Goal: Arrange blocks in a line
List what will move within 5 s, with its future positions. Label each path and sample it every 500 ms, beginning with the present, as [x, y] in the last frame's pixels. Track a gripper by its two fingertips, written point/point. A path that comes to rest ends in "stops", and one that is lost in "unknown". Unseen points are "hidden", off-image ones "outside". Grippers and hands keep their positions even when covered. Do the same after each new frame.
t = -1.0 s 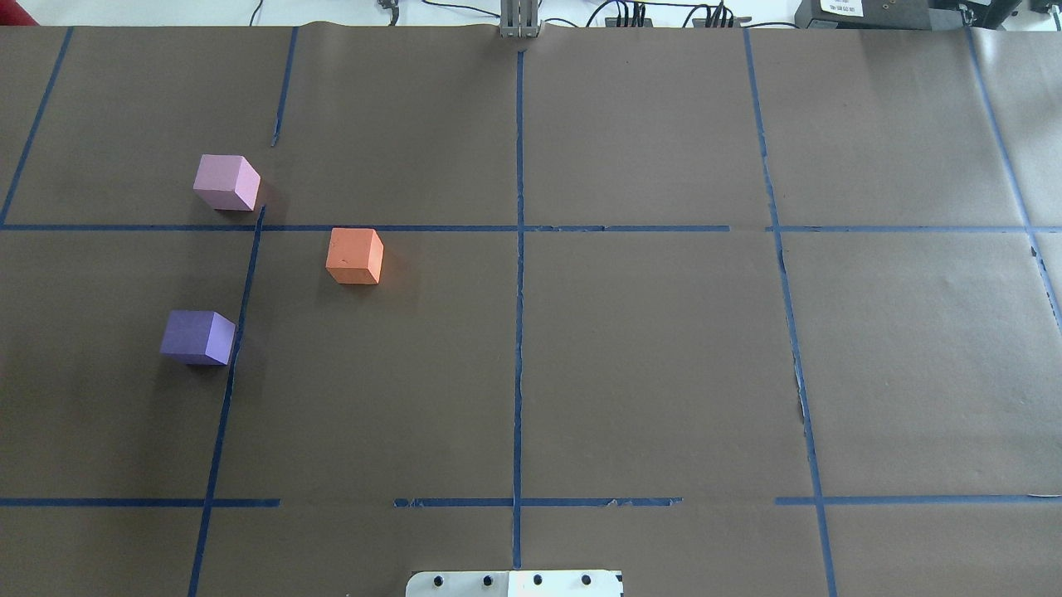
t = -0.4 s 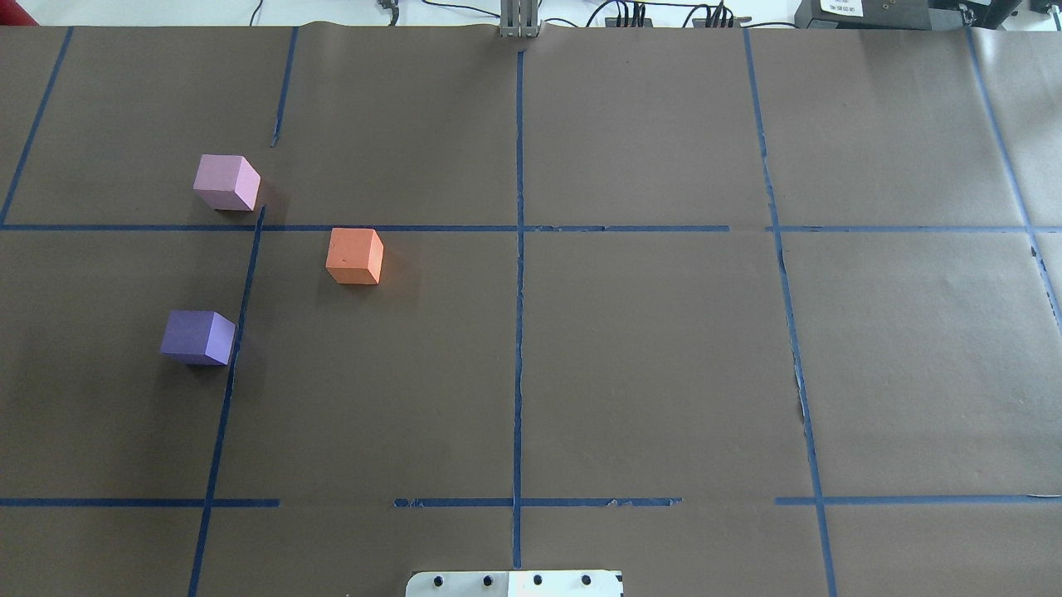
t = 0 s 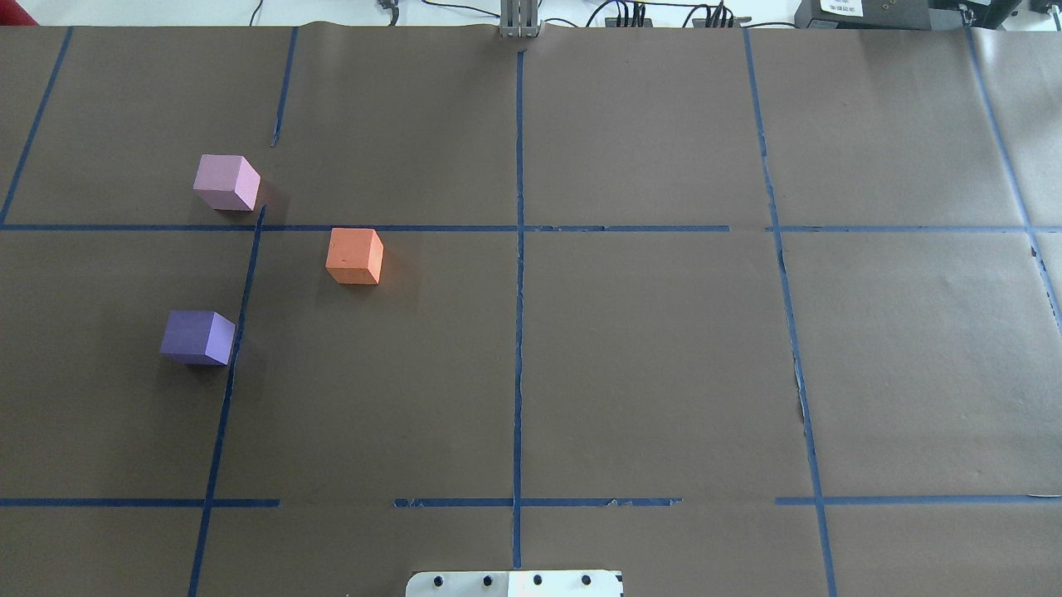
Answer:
orange block: [355, 255] [355, 255] [355, 255] [355, 255] [355, 255] [351, 253] [300, 226] [212, 240] [212, 253] stops
robot's left gripper: outside [42, 145]/[100, 156] [244, 190]/[306, 194] [317, 235]/[377, 235] [326, 261]/[384, 262] [331, 270]/[385, 272] [289, 240]/[325, 241] [198, 251]/[234, 255] [195, 263]/[238, 268] [152, 226]/[212, 228] outside/[47, 145]

